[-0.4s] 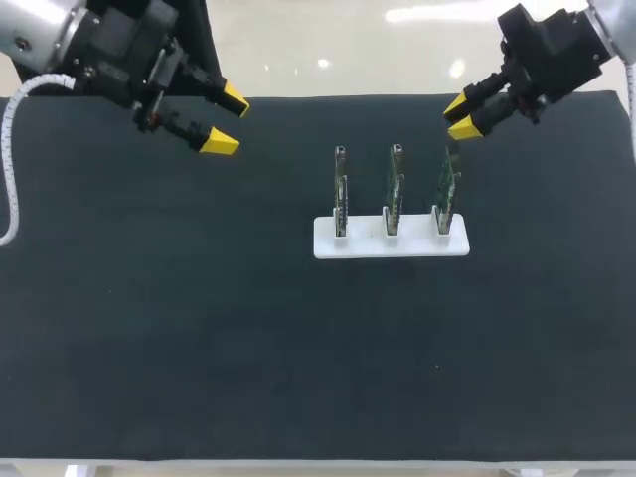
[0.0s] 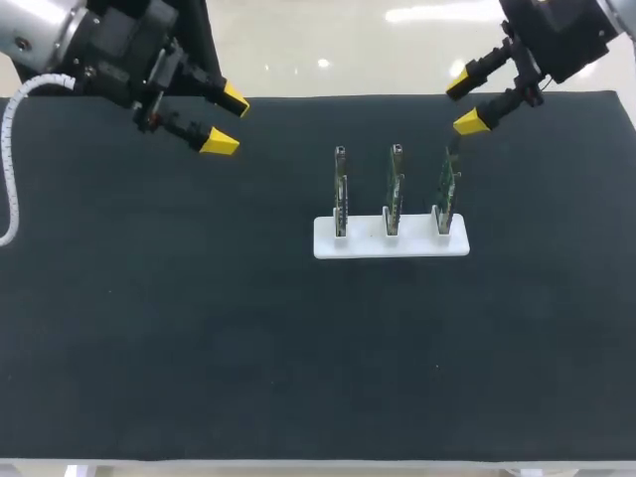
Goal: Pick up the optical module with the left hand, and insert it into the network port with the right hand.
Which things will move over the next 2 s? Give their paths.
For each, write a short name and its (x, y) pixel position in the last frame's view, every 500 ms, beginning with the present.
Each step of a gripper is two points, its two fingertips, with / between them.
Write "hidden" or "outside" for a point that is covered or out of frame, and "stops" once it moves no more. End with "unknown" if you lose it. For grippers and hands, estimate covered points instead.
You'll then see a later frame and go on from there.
robot's right gripper: (459, 129)/(452, 98) (457, 117)/(457, 116) (455, 128)/(455, 127) (455, 140)/(455, 139) (453, 143)/(453, 142)

